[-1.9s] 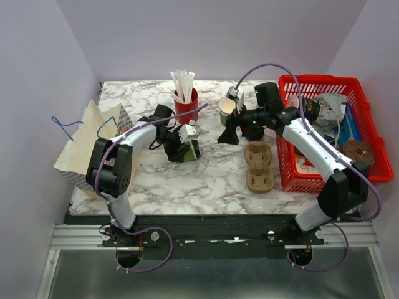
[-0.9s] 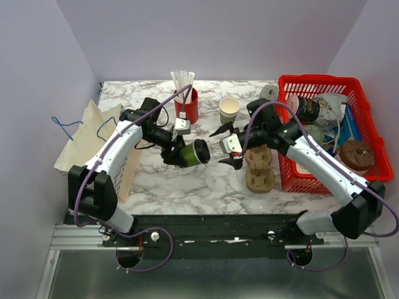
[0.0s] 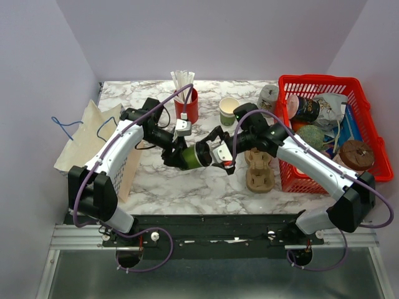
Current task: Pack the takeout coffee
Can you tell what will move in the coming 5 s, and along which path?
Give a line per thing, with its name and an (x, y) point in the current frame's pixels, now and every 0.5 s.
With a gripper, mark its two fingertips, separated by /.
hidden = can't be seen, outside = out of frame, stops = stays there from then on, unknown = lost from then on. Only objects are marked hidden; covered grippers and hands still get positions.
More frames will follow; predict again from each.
green coffee cup with black lid: (195, 156) (196, 154) (198, 152) (210, 138) (222, 125) (227, 126) (228, 128) stops
robot's left gripper: (190, 154)/(188, 167) (190, 154)/(188, 167) (191, 148)/(191, 165) (183, 141)/(187, 160) (181, 146)/(185, 165) stops
robot's right gripper: (212, 164)/(201, 143) (210, 162)/(200, 143) (212, 159)/(202, 141) (225, 141)/(217, 125) (233, 128)/(227, 112) (238, 131)/(232, 116) (238, 133)/(231, 118) (238, 135)/(231, 117) (238, 134)/(231, 117) (234, 127)/(231, 108) (237, 136)/(251, 119)

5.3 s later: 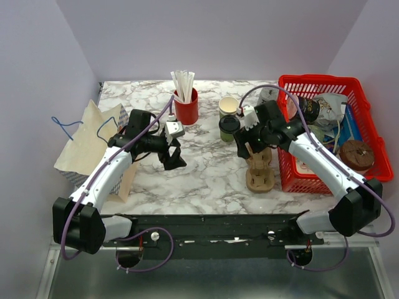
brown pulp cup carrier: (259, 166) (259, 166) (259, 166) (259, 166) (259, 166) (259, 166) (258, 165) (255, 158) (233, 162) (228, 169) (226, 172)
robot's left gripper: (181, 146)/(187, 164) (181, 150)/(187, 167) (179, 152)/(185, 169) (179, 152)/(185, 169) (178, 152)/(185, 169) (178, 151)/(185, 168) (178, 151)/(185, 168) (178, 152)/(185, 168) (177, 143)/(185, 161) (153, 100)/(171, 122) (93, 82)/(123, 98)
robot's right gripper: (239, 154)/(253, 144) (245, 156)/(258, 155) (258, 163)/(271, 163) (254, 163)/(266, 162) (254, 163)/(264, 162) (254, 162)/(264, 161) (256, 164)/(263, 163) (255, 154)/(261, 153) (227, 162)/(231, 159) (224, 167)/(230, 165) (217, 159)/(230, 153)

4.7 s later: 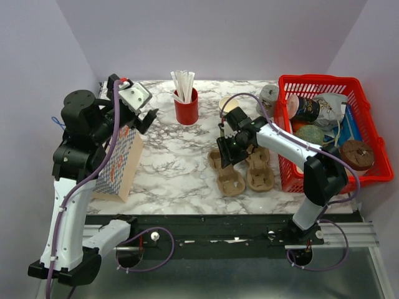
checkered paper bag with blue handles: (101, 151) (101, 151) (101, 151) (101, 151) (101, 150) (110, 143) (126, 138) (127, 141) stops
robot's left gripper: (135, 86)/(157, 107) (71, 92)/(104, 103) (51, 119)/(81, 121) (64, 143)/(89, 144) (73, 139)/(81, 139) (83, 124)/(83, 124) (111, 124)/(111, 124) (112, 127)/(112, 127) (113, 127)/(113, 127) stops
robot's right gripper: (222, 167)/(232, 164) (214, 141)/(226, 132) (211, 141)/(222, 130) (210, 143)/(221, 133) (211, 143)/(221, 133) (216, 150)/(225, 137) (223, 168)/(234, 158) (222, 173)/(232, 166) (221, 173)/(231, 167) (219, 164)/(228, 159) (217, 166)/(226, 161)

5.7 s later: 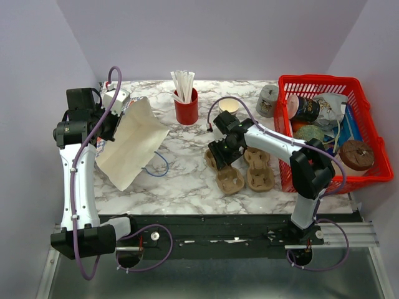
brown pulp cup carrier: (224, 171) (224, 171) (225, 172) (225, 171) (221, 154) (200, 117) (173, 149) (160, 159) (165, 161) (170, 162) (175, 163)
checkered paper bag with blue handles: (129, 141) (129, 141) (130, 141) (131, 141) (136, 145) (147, 151) (157, 147) (162, 150) (170, 151) (182, 158) (184, 158)
robot's left gripper: (116, 129)/(116, 129) (116, 129)/(116, 129) (119, 127)/(119, 127) (120, 128)/(120, 128) (126, 132)/(126, 132) (141, 139)/(141, 139) (147, 132)/(147, 132) (153, 138)/(153, 138) (156, 136)/(156, 136) (169, 143)/(169, 143) (167, 137)/(171, 141)
robot's right gripper: (218, 169)/(227, 164) (219, 171)/(226, 167) (222, 173)/(229, 169) (223, 173)/(228, 170) (219, 157)/(224, 153) (202, 121)/(203, 112) (181, 150)/(177, 141) (168, 160)/(163, 153) (174, 163)/(168, 156) (179, 163)/(173, 157) (185, 161)/(179, 156)

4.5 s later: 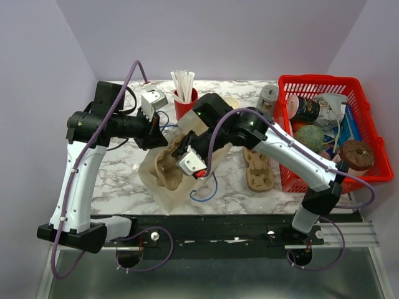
brown pulp cup carrier: (170, 162) (175, 163) (179, 163) (183, 163) (185, 165) (188, 167) (191, 165) (193, 166) (193, 167) stops
checkered paper bag with blue handles: (182, 158) (184, 158) (179, 162) (179, 164) (183, 164) (188, 163) (188, 159) (190, 158) (191, 159) (192, 162) (192, 165)
robot's left gripper: (168, 143)/(168, 143) (167, 138)/(171, 141) (165, 136)/(170, 142) (150, 131)/(163, 144) (155, 145)/(162, 152) (163, 145)/(163, 145) (163, 138)/(163, 138) (168, 140)/(168, 140) (169, 142)/(169, 142) (169, 134)/(173, 141) (169, 134)/(175, 144)
robot's right gripper: (179, 163)/(173, 156) (184, 162)/(178, 156) (186, 164)/(180, 160) (189, 161)/(183, 156) (192, 164)/(186, 159) (193, 166)/(188, 161) (195, 161)/(190, 155) (199, 166)/(195, 161) (203, 170)/(195, 162) (205, 169)/(194, 156) (206, 157)/(196, 137)

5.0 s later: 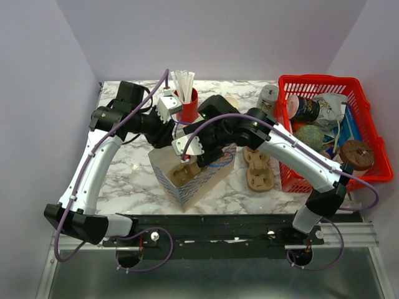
brown pulp cup carrier: (191, 169) (191, 165) (172, 173) (164, 176) stops
checkered paper bag with blue handles: (192, 165) (191, 163) (174, 167) (164, 170) stops
robot's left gripper: (170, 135)/(175, 143) (173, 141)/(173, 141) (158, 146)/(158, 146) (148, 155)/(148, 155) stops
robot's right gripper: (203, 154)/(195, 133) (209, 110)/(215, 87) (220, 99)/(232, 80) (215, 115)/(230, 104) (220, 119)/(237, 112) (222, 123)/(239, 118) (221, 124)/(239, 118) stops

